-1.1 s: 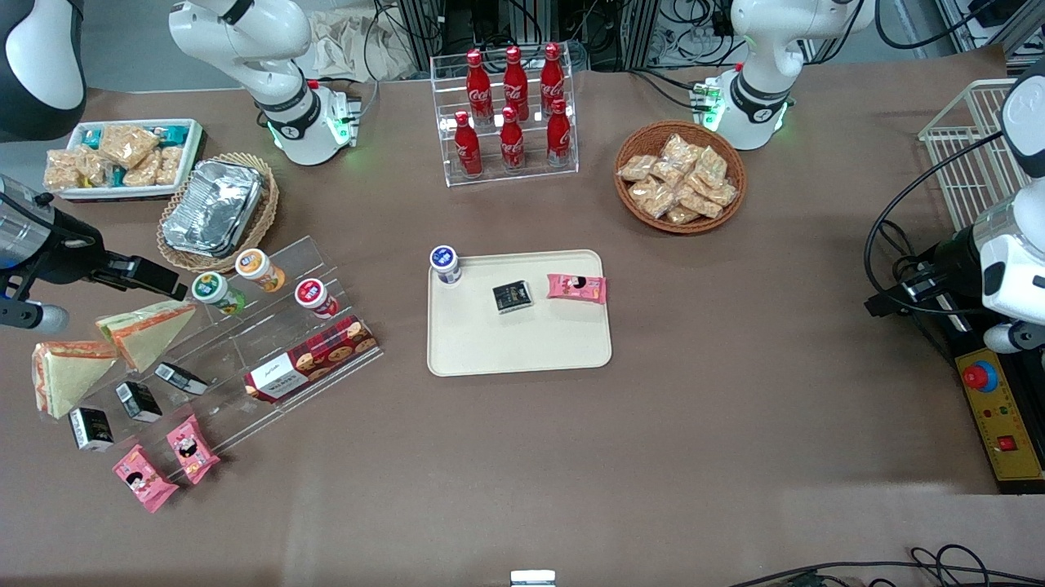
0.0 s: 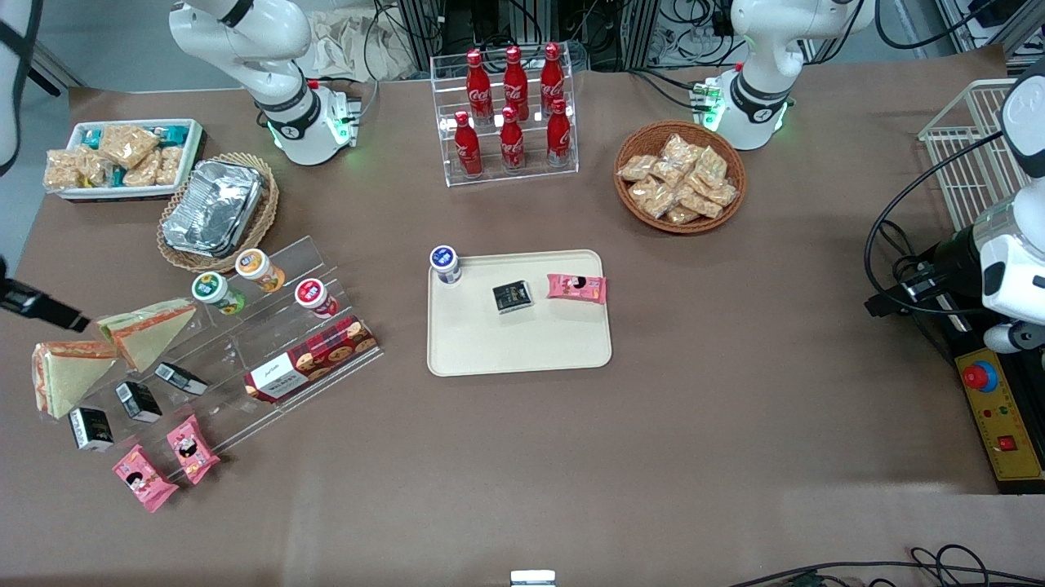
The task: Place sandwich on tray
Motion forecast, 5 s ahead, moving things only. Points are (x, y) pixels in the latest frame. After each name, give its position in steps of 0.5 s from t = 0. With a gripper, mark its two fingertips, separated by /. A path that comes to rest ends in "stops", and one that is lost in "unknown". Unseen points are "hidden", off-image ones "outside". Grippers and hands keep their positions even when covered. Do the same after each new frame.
triangular sandwich: (70, 375) (70, 375) (70, 375) (70, 374) (66, 362) (63, 351) (57, 325) (107, 299) (236, 301) (377, 305) (447, 321)
gripper: (38, 304)/(88, 325) outside/(37, 355) (1, 341)/(37, 369) (35, 355)/(65, 384) (57, 360)/(82, 386) (65, 358)/(78, 368) (47, 317)/(54, 322) (77, 286)/(83, 294) (226, 291)/(232, 301) (381, 301)/(386, 312) (461, 312)/(464, 322)

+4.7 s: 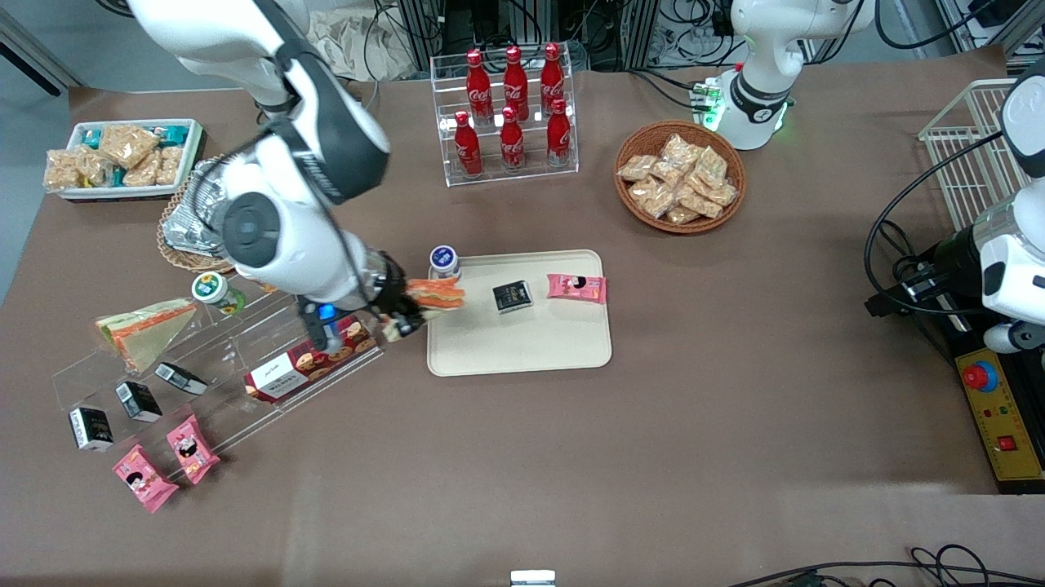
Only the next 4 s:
triangular sandwich: (424, 307) (461, 330) (491, 345) (506, 342) (514, 339) stops
gripper: (419, 302)/(424, 313) (475, 323)/(478, 334) (490, 345)/(491, 355) (509, 337)/(510, 347) (518, 330)/(522, 352) (503, 300)/(519, 339) (440, 283)/(474, 319) (311, 290)/(366, 306) (122, 328)/(186, 324)

